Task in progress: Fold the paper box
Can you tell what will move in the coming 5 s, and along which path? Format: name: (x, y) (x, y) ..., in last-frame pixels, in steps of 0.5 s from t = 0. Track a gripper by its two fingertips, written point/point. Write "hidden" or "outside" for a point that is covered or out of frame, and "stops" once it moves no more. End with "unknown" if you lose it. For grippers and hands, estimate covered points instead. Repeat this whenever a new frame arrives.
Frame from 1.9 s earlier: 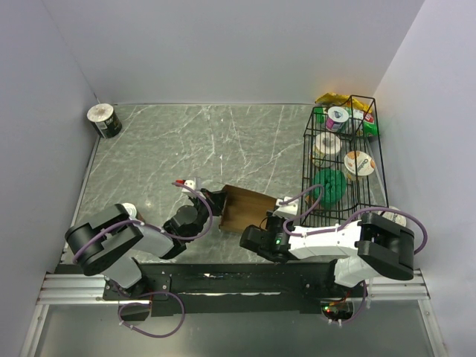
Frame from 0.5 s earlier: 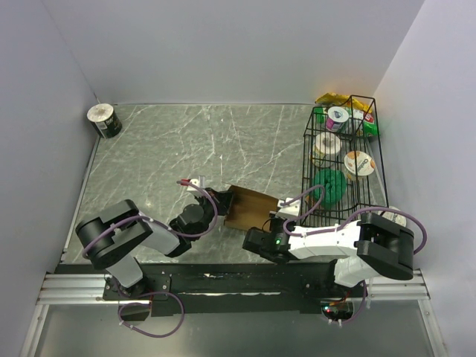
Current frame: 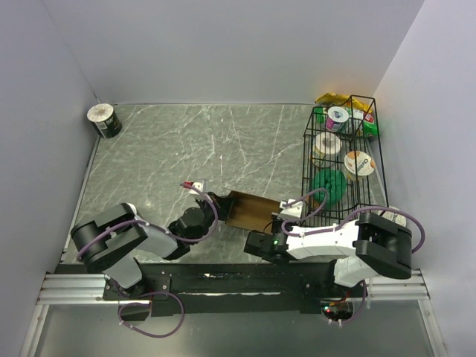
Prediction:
robot's left gripper: (234, 197)/(234, 197) (231, 216)/(231, 216) (226, 222)/(226, 222) (209, 214)/(226, 221) (201, 182)/(221, 189) (211, 191)/(227, 193) (214, 214)/(225, 214) (221, 214)/(224, 214) (223, 215)/(226, 215) (214, 216)/(225, 217) (219, 217)/(225, 217)
robot's right gripper: (288, 212)/(288, 212) (275, 222)/(285, 223) (262, 228)/(289, 227) (266, 222)/(294, 220) (247, 191)/(273, 185) (246, 209)/(266, 205) (245, 222)/(264, 220) (244, 225)/(264, 224) stops

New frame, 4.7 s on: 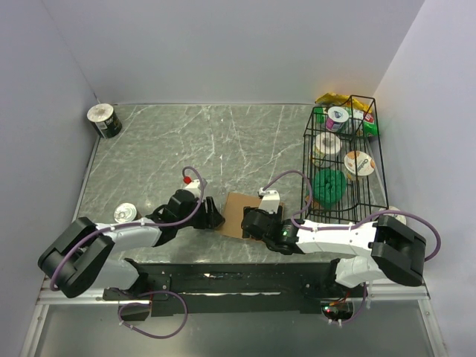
brown cardboard box: (248, 218) (252, 217) (253, 217) (253, 217) (256, 218) (258, 217) (260, 215) (262, 212) (266, 210) stops
robot's left gripper: (212, 218)/(223, 219) (218, 216)/(226, 217) (201, 201)/(220, 202) (195, 197)/(214, 197) (208, 206)/(221, 207) (220, 206)/(230, 208) (230, 207)/(235, 208) (230, 205)/(236, 206) (211, 187)/(226, 188) (214, 202)/(224, 204) (224, 212)/(230, 212)
robot's right gripper: (245, 226)/(265, 225) (239, 230)/(262, 222) (231, 235)/(249, 216) (238, 239)/(252, 219) (240, 233)/(253, 212) (241, 231)/(252, 211) (244, 227)/(251, 214) (247, 221)/(252, 212) (242, 226)/(256, 205) (244, 219)/(260, 201) (242, 218)/(259, 201)

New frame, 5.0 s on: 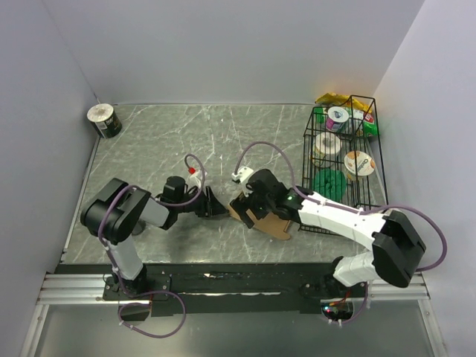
brown cardboard box: (266, 210) (266, 210) (268, 203) (266, 198) (264, 199) (264, 198) (262, 198) (262, 198) (263, 197) (261, 196) (258, 195)
robot's left gripper: (223, 211)/(229, 212) (230, 211)/(232, 210) (234, 204)/(234, 204) (233, 200)/(233, 200) (232, 201)/(232, 201) (230, 201)/(233, 196) (209, 166)/(219, 164) (194, 185)/(210, 184) (192, 185)/(209, 183) (192, 184)/(209, 183) (191, 181)/(208, 180)
robot's right gripper: (242, 218)/(259, 201) (242, 217)/(259, 201) (241, 225)/(258, 207) (249, 219)/(267, 204) (255, 213)/(269, 203) (258, 208)/(263, 203) (257, 206)/(262, 201) (252, 224)/(263, 207) (257, 220)/(263, 209) (263, 210)/(263, 209) (258, 202)/(258, 202)

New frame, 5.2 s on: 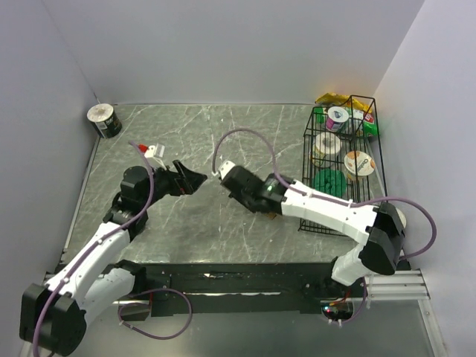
brown cardboard box: (257, 194) (243, 202) (237, 208) (241, 209) (245, 211) (248, 212) (250, 213) (252, 213) (253, 210) stops
robot's left gripper: (188, 176)/(205, 176) (193, 179)/(207, 182) (199, 174)/(213, 180) (210, 175)/(220, 187) (216, 179)/(224, 191) (218, 180)/(222, 186) (222, 184)/(223, 186) (225, 186)/(225, 186) (220, 188)/(220, 188) stops
robot's right gripper: (254, 198)/(254, 198) (250, 195)/(250, 195) (243, 197)/(243, 197) (247, 200)/(248, 199) (249, 201)/(250, 200) (250, 200)/(251, 200) (252, 199)/(253, 198) (255, 198)/(255, 198) (250, 191)/(258, 181) (274, 196)/(289, 185) (280, 191)/(293, 183)

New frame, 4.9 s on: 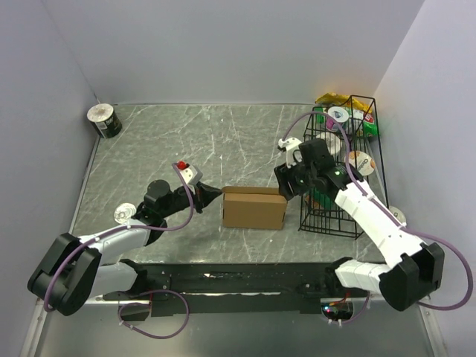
brown cardboard box: (254, 208) (254, 208) (254, 208) (255, 206) (255, 203) (253, 199) stops
robot's left gripper: (221, 191)/(221, 191) (221, 192)/(221, 192) (221, 192)/(221, 192) (222, 191)/(222, 191) (221, 186)/(221, 186) (222, 186)/(222, 186) (223, 182)/(223, 182) (225, 182)/(225, 182) stops
robot's right gripper: (280, 192)/(293, 184) (282, 191)/(290, 186) (284, 192)/(288, 189) stops

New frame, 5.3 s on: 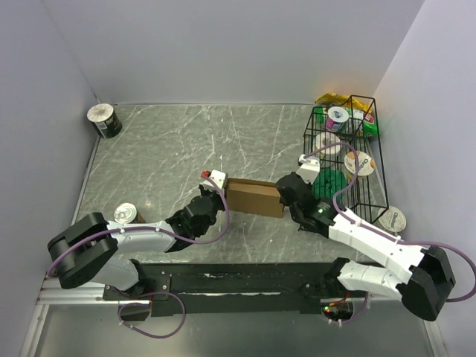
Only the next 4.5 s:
robot's left gripper: (227, 184)/(227, 184) (227, 185)/(227, 185) (218, 185)/(237, 195) (215, 174)/(230, 185) (221, 176)/(238, 182) (224, 175)/(237, 177) (227, 173)/(236, 173) (230, 173)/(234, 173) (228, 175)/(231, 175) (210, 178)/(230, 180)

